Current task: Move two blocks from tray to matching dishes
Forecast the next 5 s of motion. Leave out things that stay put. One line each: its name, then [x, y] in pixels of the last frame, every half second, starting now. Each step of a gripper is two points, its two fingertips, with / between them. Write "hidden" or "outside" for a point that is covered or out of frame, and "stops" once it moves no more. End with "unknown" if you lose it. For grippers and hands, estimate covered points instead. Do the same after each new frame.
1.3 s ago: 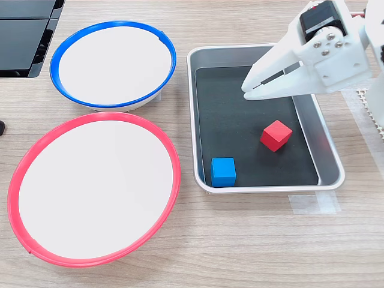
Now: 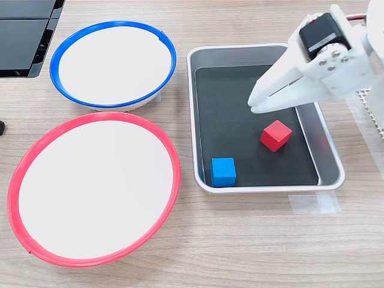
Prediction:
red cube: [276, 136] [264, 131] [252, 127] [220, 137] [111, 205] [91, 193] [83, 188] stops
blue cube: [223, 172] [223, 172] [223, 172] [223, 172] [223, 172] [223, 172] [223, 172] [231, 171] [201, 101] [141, 66] [112, 73]
white robot gripper: [250, 104]/[252, 111] [240, 114]/[251, 116] [231, 125]/[251, 121] [202, 143]/[230, 136] [93, 198]/[131, 192] [189, 157]/[221, 150] [217, 154]/[252, 146] [217, 166]/[248, 159] [187, 95]/[216, 95] [125, 44]/[161, 54] [147, 34]/[165, 44]

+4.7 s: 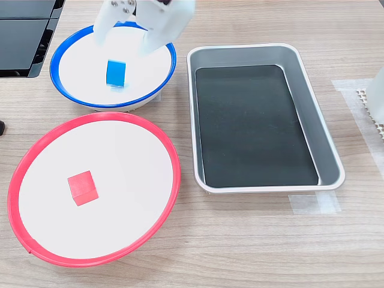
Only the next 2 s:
white robot gripper: [99, 43]/[139, 55] [179, 28]/[182, 37] [239, 85]/[241, 93] [242, 89]/[245, 97] [242, 89]/[245, 97]

